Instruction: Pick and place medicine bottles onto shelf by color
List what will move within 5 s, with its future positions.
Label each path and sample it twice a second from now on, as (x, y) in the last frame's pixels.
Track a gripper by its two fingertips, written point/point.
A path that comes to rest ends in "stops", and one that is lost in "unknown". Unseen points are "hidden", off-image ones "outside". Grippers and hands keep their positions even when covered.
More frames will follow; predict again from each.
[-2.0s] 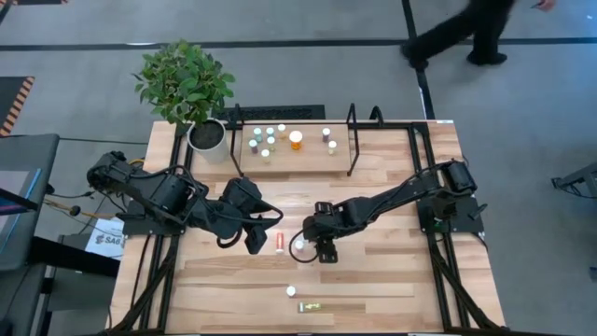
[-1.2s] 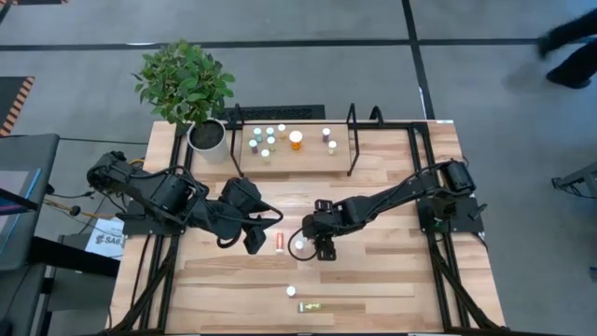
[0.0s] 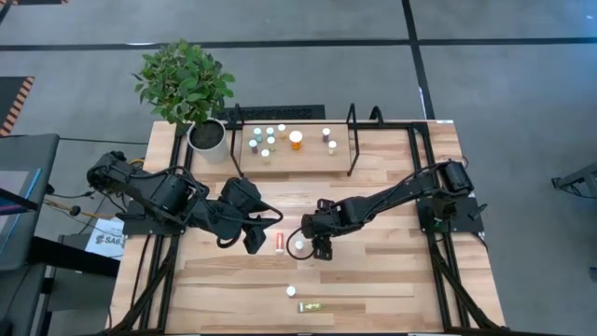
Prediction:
robot's left gripper: (270, 209)/(276, 221) (270, 209)/(276, 221) (270, 209)/(276, 221) (266, 208)/(272, 220) (254, 187)/(260, 199) (251, 161)/(258, 172) (249, 143)/(258, 152) stops
robot's right gripper: (311, 243)/(313, 227) (311, 240)/(312, 232) (310, 237)/(311, 228) (308, 214)/(308, 206) (304, 170)/(307, 164) (309, 143)/(314, 138) (308, 134)/(312, 127) (309, 130)/(312, 123) stops

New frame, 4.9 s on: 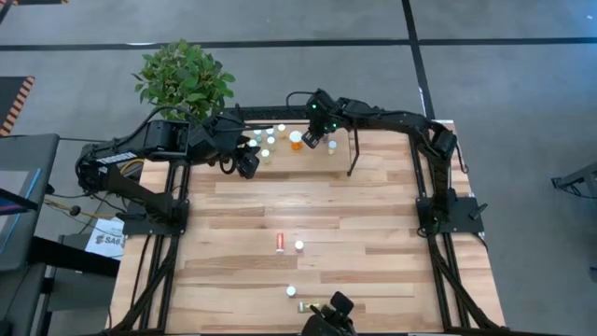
robot's left gripper: (250, 140)/(259, 148) (251, 142)/(260, 150) (251, 142)/(260, 150) (251, 142)/(260, 150) (252, 143)/(260, 151) (251, 143)/(260, 151) (252, 143)/(260, 151) (252, 148)/(260, 157) (244, 163)/(251, 173) (244, 180)/(250, 191) (248, 216)/(256, 226)
robot's right gripper: (308, 130)/(313, 125) (309, 134)/(314, 129) (308, 137)/(312, 131) (308, 141)/(310, 134) (305, 141)/(308, 134) (307, 137)/(310, 130) (304, 129)/(309, 118) (312, 130)/(318, 119) (324, 183)/(327, 170) (327, 234)/(325, 218) (341, 259)/(340, 242)

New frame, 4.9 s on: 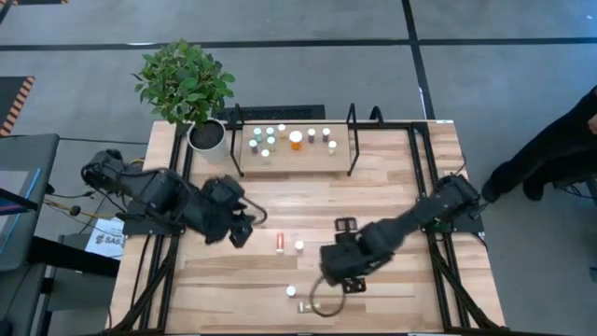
robot's left gripper: (247, 207)/(255, 217) (248, 238)/(256, 247) (252, 228)/(261, 237) (253, 225)/(262, 234) (253, 225)/(262, 234) (253, 224)/(262, 233) (252, 223)/(261, 232) (251, 219)/(260, 228) (248, 192)/(256, 203) (240, 162)/(249, 172) (245, 150)/(254, 159)
robot's right gripper: (340, 260)/(338, 244) (321, 280)/(319, 264) (307, 255)/(304, 237) (297, 250)/(295, 233) (297, 257)/(296, 241) (297, 258)/(297, 242) (297, 255)/(297, 246) (301, 229)/(302, 220) (308, 168)/(312, 162) (308, 155)/(313, 150) (307, 152)/(313, 148)

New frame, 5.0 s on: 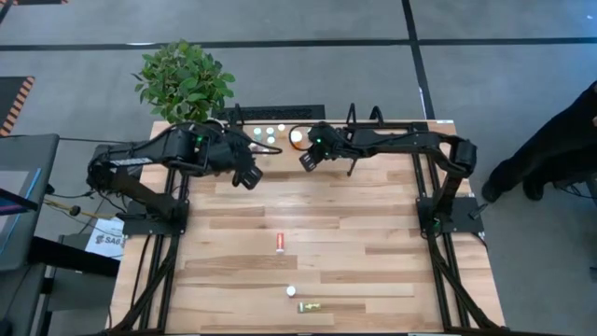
robot's left gripper: (245, 150)/(254, 159) (246, 149)/(255, 158) (247, 149)/(256, 158) (247, 149)/(256, 158) (247, 149)/(256, 158) (247, 149)/(256, 158) (248, 152)/(256, 161) (249, 159)/(257, 170) (251, 181)/(258, 191) (279, 257)/(283, 270) (290, 297)/(295, 312)
robot's right gripper: (307, 152)/(313, 148) (307, 152)/(312, 147) (306, 154)/(311, 149) (308, 151)/(313, 147) (309, 149)/(315, 144) (309, 150)/(317, 142) (305, 144)/(313, 134) (322, 182)/(329, 169) (342, 226)/(348, 210) (362, 266)/(363, 248) (376, 285)/(377, 266)

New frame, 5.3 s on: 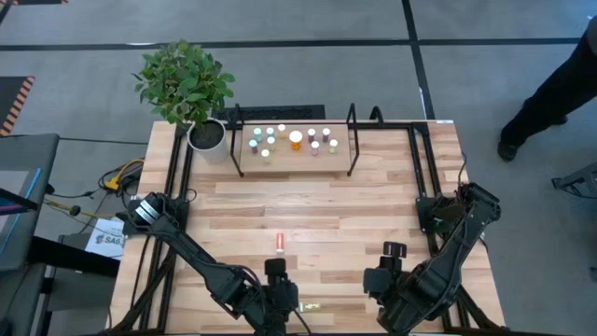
robot's left gripper: (296, 288)/(297, 306) (297, 288)/(296, 305) (294, 283)/(294, 300) (295, 282)/(295, 298) (296, 280)/(296, 296) (298, 280)/(298, 296) (298, 284)/(298, 301) (296, 283)/(296, 299) (292, 287)/(293, 303) (292, 287)/(292, 298) (294, 284)/(294, 293)
robot's right gripper: (376, 286)/(378, 267) (368, 275)/(370, 257) (362, 268)/(364, 250) (361, 268)/(364, 250) (364, 270)/(366, 252) (361, 270)/(364, 252) stops

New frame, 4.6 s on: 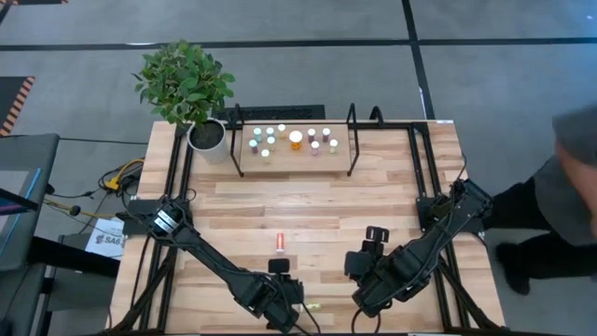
robot's left gripper: (292, 287)/(292, 297) (294, 282)/(295, 290) (299, 248)/(301, 256) (305, 202)/(309, 209) (303, 164)/(306, 171) (296, 157)/(300, 163) (287, 154)/(290, 160) (285, 156)/(290, 161) (285, 155)/(290, 160) (286, 158)/(290, 163) (283, 154)/(287, 159)
robot's right gripper: (358, 268)/(361, 251) (360, 267)/(362, 249) (365, 263)/(366, 245) (382, 242)/(384, 226) (380, 201)/(387, 187) (383, 176)/(390, 163) (382, 165)/(390, 153) (367, 168)/(374, 156) (361, 174)/(368, 162) (360, 160)/(368, 149) (361, 155)/(369, 143)

